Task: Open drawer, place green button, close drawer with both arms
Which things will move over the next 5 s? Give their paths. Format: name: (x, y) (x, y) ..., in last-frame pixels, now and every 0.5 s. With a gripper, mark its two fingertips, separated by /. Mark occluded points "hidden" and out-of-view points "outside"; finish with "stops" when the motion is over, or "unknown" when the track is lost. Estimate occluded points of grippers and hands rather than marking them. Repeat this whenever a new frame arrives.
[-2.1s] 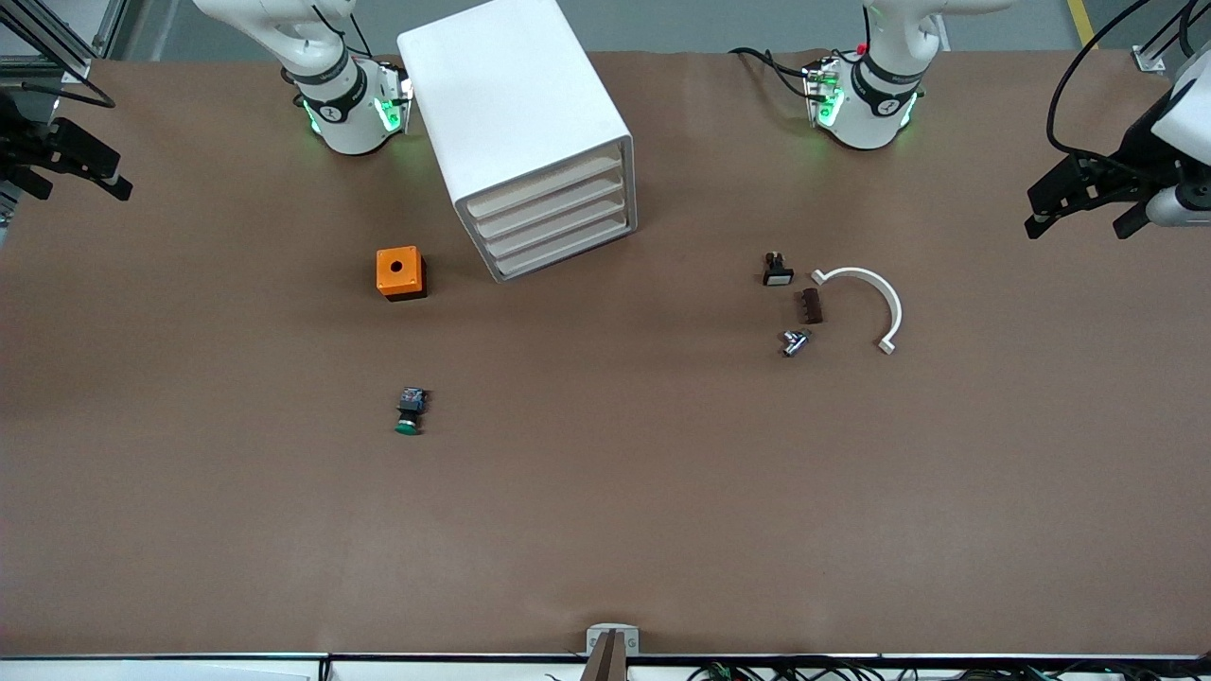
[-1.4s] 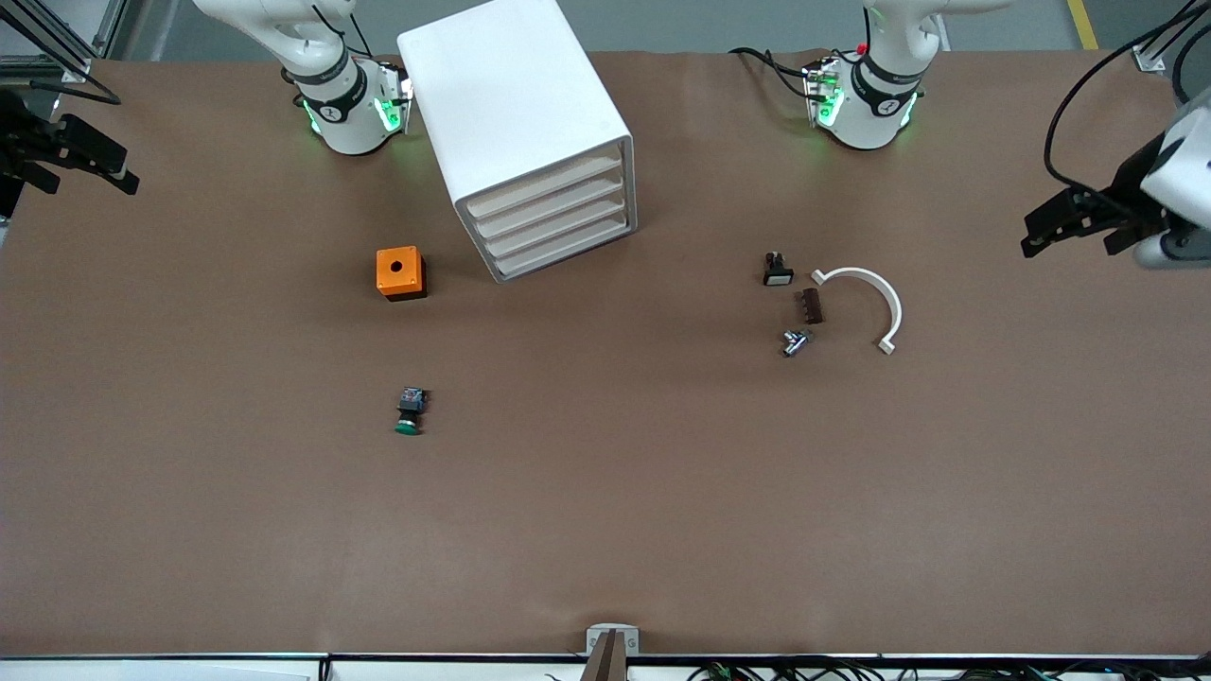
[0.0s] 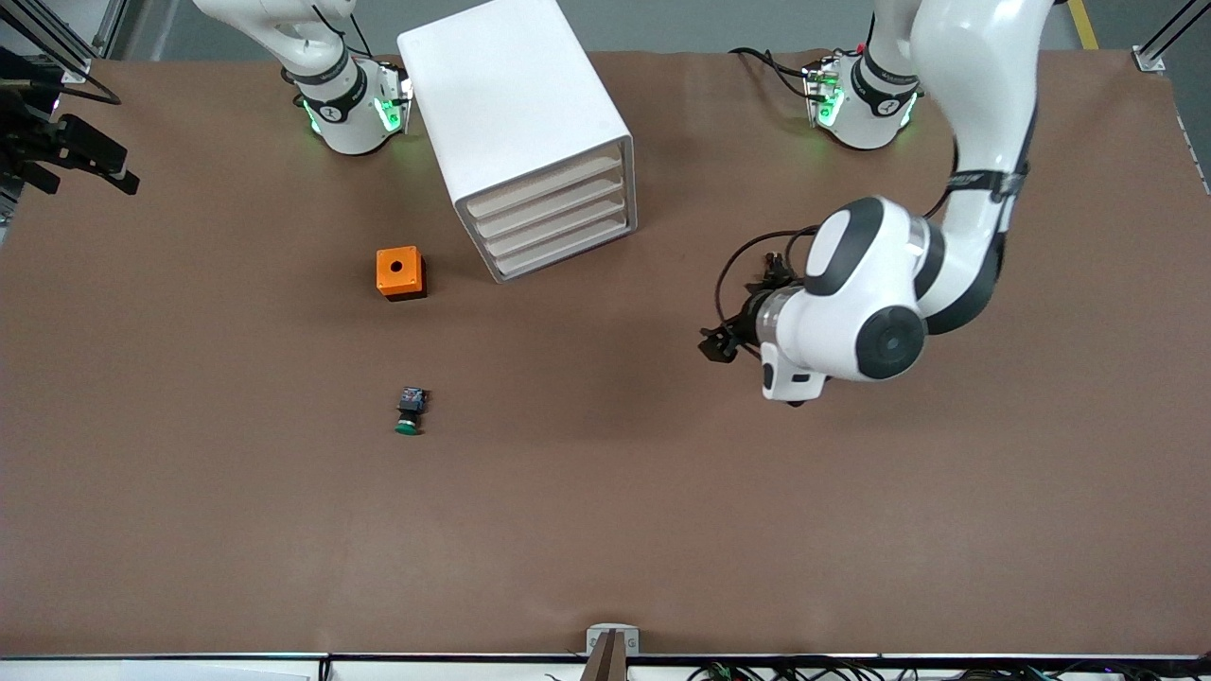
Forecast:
white drawer: (537, 202) (537, 202) (537, 202) (537, 202) (537, 202) (537, 202) (540, 206) (552, 225) (568, 252) stops
robot's left gripper: (706, 333)/(747, 291) (646, 331)/(662, 282) (607, 290)/(613, 249) (590, 260)/(592, 228) (580, 238)/(581, 213) (577, 213)/(578, 204) (579, 214)/(580, 209) (594, 244)/(594, 238) (616, 275)/(617, 270) (623, 286)/(623, 273) (630, 328)/(648, 287)
robot's right gripper: (60, 188)/(134, 188) (52, 190)/(127, 191) (47, 191)/(124, 193) (45, 195)/(122, 196) (45, 196)/(123, 197) (69, 221)/(143, 221) (98, 263)/(167, 263) (89, 286)/(158, 288) (173, 355)/(236, 358) (250, 382)/(307, 389) (314, 390)/(365, 399)

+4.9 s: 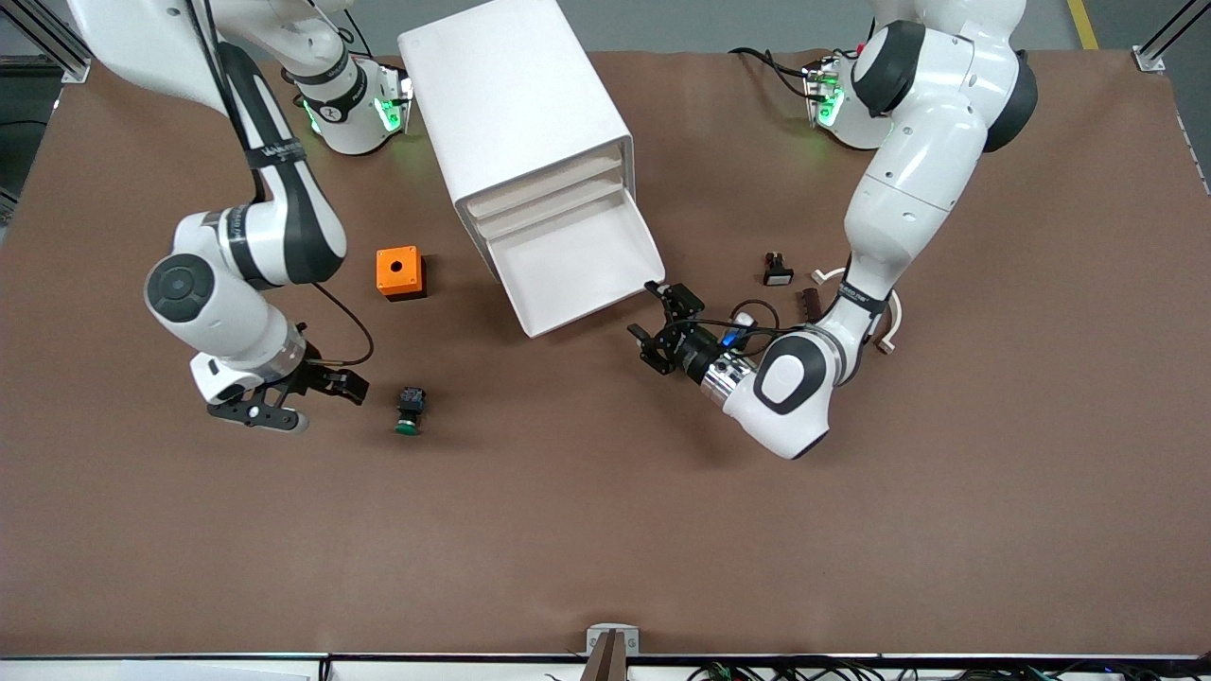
green push button: (411, 411) (411, 411) (411, 411) (411, 411) (411, 411) (411, 411) (411, 411) (410, 410) (404, 408) (411, 393) (448, 352)
robot's left gripper: (630, 322)/(645, 283) (652, 369)/(680, 324) (672, 408)/(706, 369) (672, 436)/(713, 403) (661, 433)/(704, 401) (661, 437)/(705, 406) (664, 438)/(708, 407) (667, 430)/(711, 400) (680, 415)/(725, 386) stops
robot's right gripper: (304, 390)/(356, 399) (361, 388)/(409, 398) (395, 385)/(441, 396) (395, 386)/(441, 398) (395, 396)/(441, 409) (392, 402)/(435, 414) (397, 400)/(432, 410) (398, 397)/(432, 407) (398, 398)/(419, 405) (407, 375)/(428, 386) (441, 332)/(461, 346)

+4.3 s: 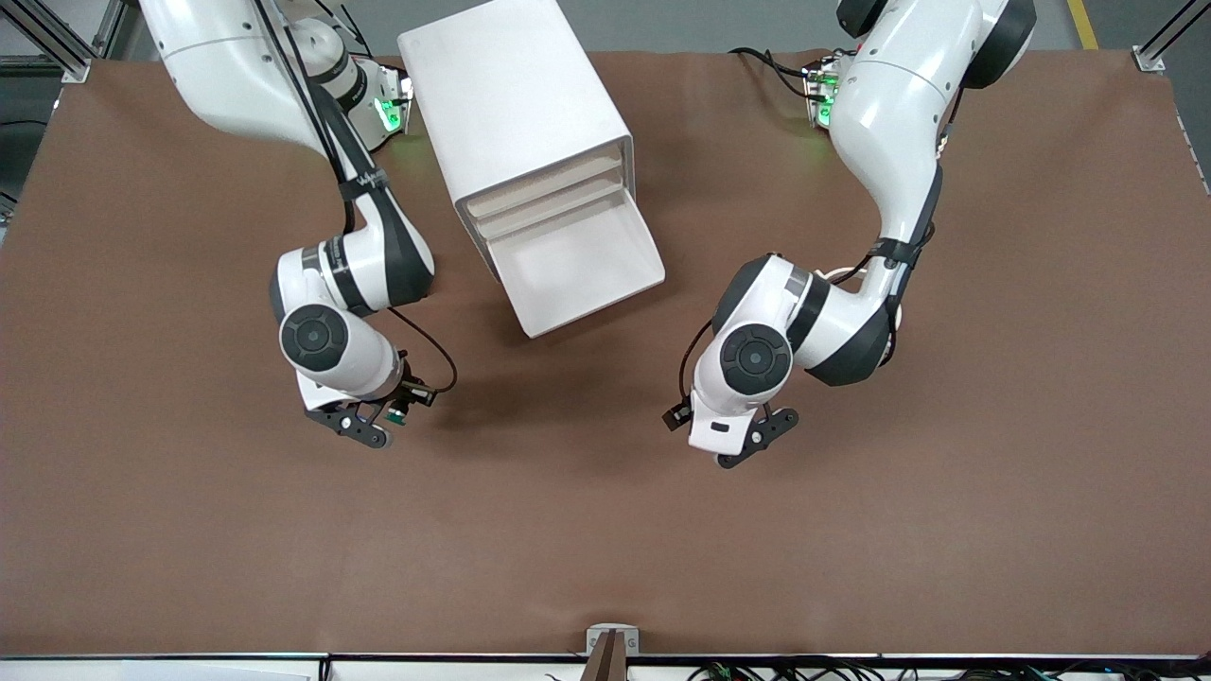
green push button: (399, 407) (436, 365) (473, 324) (510, 292) (545, 276) (574, 263) (585, 265) (593, 267) stops
robot's left gripper: (681, 415)/(726, 385) (681, 415)/(726, 385) (681, 415)/(726, 385) (681, 415)/(726, 385) (682, 415)/(727, 385) (682, 415)/(727, 385) (682, 415)/(727, 385) (682, 414)/(727, 385) (674, 408)/(719, 380) (655, 393)/(701, 367) (649, 388)/(695, 363)
robot's right gripper: (398, 386)/(419, 395) (431, 348)/(451, 361) (468, 298)/(486, 314) (528, 271)/(542, 289) (562, 255)/(574, 273) (586, 248)/(597, 265) (594, 249)/(603, 267) (600, 247)/(611, 267) (596, 236)/(621, 275) (561, 252)/(595, 289) (461, 268)/(508, 299)

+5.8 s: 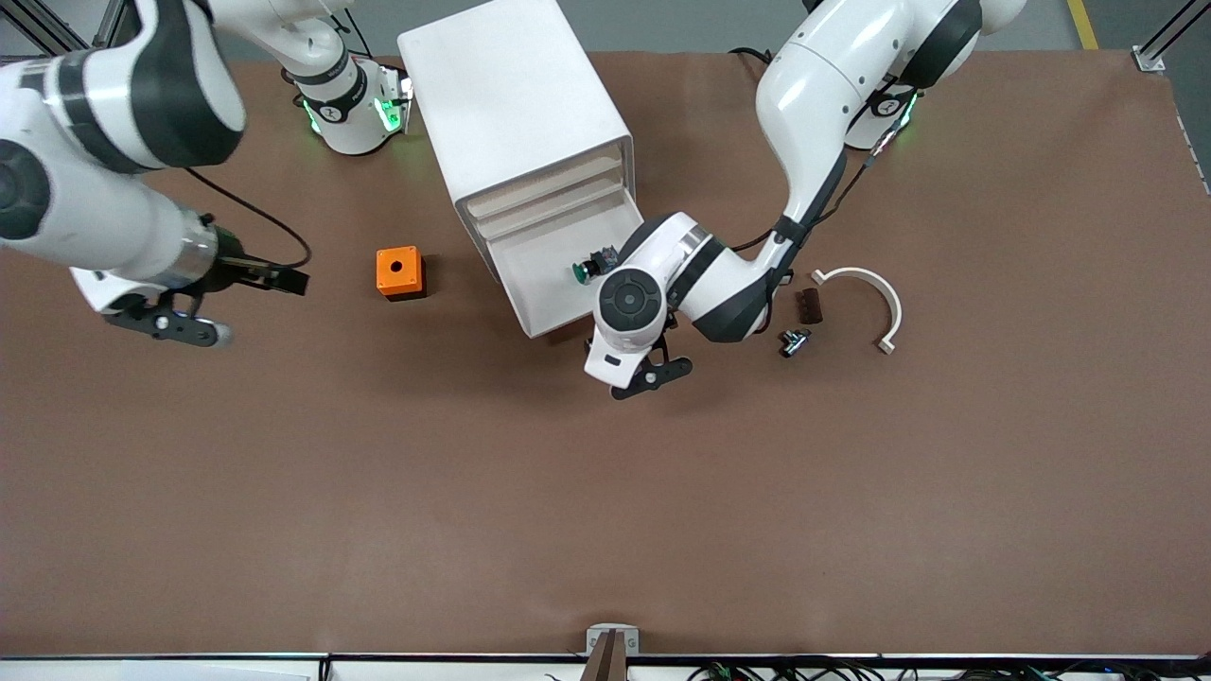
white drawer: (571, 259) (570, 258) (555, 233) (540, 207) stops
robot's left gripper: (606, 349)/(653, 330) (586, 326)/(633, 311) (562, 298)/(609, 285) (533, 260)/(579, 248) (529, 253)/(574, 241) (531, 264)/(577, 251) (585, 345)/(632, 319) (664, 388)/(707, 352) (835, 359)/(884, 321) (991, 331)/(1054, 321) (996, 320)/(1060, 313)
robot's right gripper: (237, 272)/(300, 286) (137, 263)/(203, 265) (103, 260)/(171, 258) (98, 262)/(167, 260) (64, 270)/(139, 267) (37, 272)/(116, 271) (28, 260)/(108, 260) (24, 234)/(106, 232) (31, 224)/(111, 222) (39, 207)/(118, 204) (47, 205)/(125, 202)

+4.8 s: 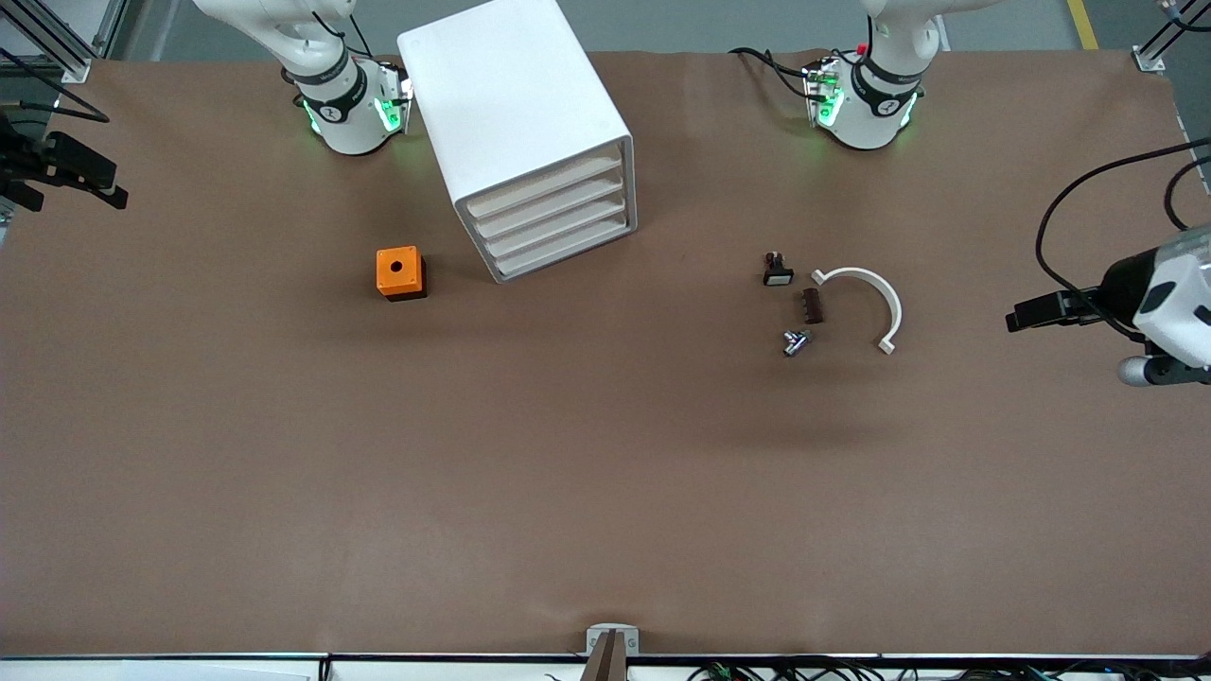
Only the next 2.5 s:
robot's left gripper: (1011, 324)/(1076, 318) (1002, 309)/(1068, 304) (993, 311)/(1062, 308) (1002, 313)/(1072, 310) (1054, 294)/(1134, 292) (1057, 297)/(1136, 294)

